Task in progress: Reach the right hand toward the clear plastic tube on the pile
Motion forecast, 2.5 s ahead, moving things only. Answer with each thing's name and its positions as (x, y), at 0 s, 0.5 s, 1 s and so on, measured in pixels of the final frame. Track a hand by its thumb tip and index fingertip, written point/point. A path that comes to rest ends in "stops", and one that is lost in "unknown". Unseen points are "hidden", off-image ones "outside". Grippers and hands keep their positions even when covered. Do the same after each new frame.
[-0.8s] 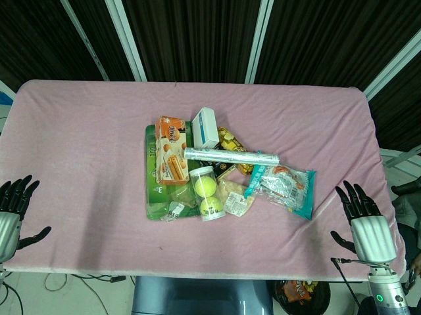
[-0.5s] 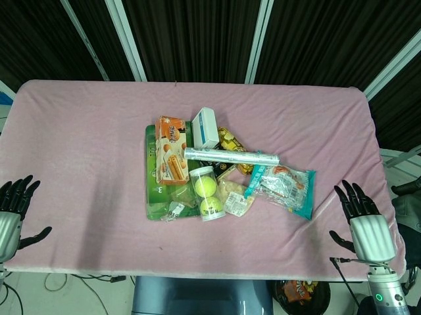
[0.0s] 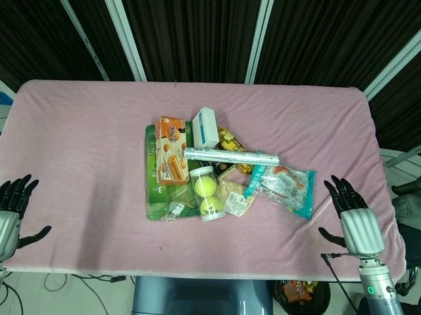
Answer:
right robot hand: (320, 228)/(325, 182) (274, 201)/(272, 154) (258, 185)/(255, 141) (245, 172)/(242, 135) (244, 166)/(247, 148) (251, 162)/(252, 147)

